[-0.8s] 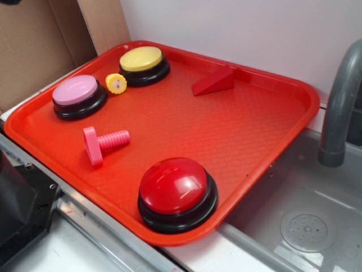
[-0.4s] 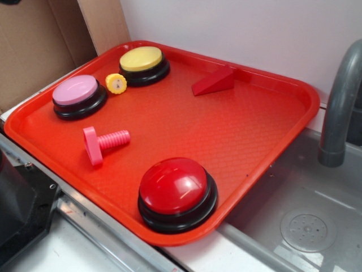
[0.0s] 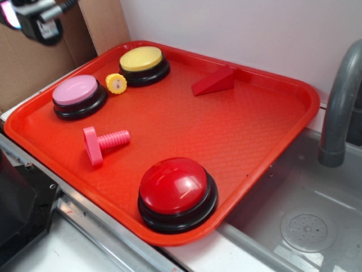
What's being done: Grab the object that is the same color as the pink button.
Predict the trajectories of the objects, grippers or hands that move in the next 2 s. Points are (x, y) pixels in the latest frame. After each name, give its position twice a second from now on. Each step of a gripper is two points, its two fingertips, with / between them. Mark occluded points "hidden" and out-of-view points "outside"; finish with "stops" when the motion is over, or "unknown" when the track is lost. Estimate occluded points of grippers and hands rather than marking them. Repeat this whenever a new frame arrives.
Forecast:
robot's right gripper: (30, 32)/(57, 43) (81, 86)/(104, 102) (100, 120)/(123, 139) (110, 142)/(128, 158) (108, 141)/(121, 151)

